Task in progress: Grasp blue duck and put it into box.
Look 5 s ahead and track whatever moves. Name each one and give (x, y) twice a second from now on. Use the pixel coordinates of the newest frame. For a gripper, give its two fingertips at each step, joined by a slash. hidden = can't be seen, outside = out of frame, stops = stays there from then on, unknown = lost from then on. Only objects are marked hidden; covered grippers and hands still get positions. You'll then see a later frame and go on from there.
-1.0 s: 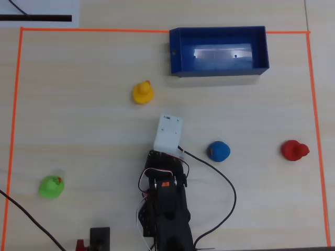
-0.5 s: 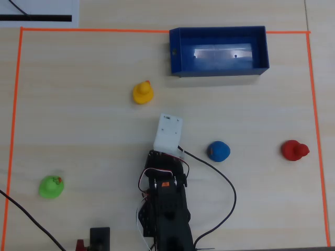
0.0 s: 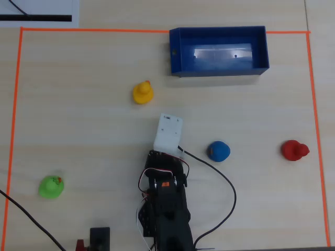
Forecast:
blue duck: (219, 151) (219, 151) (219, 151) (219, 151) (219, 151) (219, 151) (219, 151) hidden hidden hidden (228, 64)
gripper: (160, 154)/(158, 154) (160, 154)/(158, 154) (160, 154)/(158, 154) (208, 125)/(195, 115) (254, 136)/(236, 116) (240, 145)/(221, 127) (236, 152)/(217, 135) (231, 158)/(211, 142) (226, 159)/(219, 154) (233, 132)/(230, 128) (225, 59)/(222, 55)

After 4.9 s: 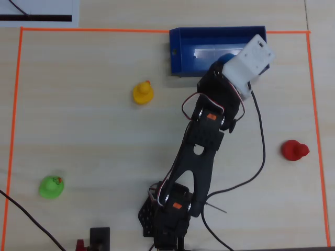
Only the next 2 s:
blue duck: (228, 64) hidden (192, 45) stops
gripper: (227, 67)/(224, 64) (224, 51)/(220, 46) (214, 65)/(206, 57) (180, 124)/(180, 124) (171, 156)/(171, 156)

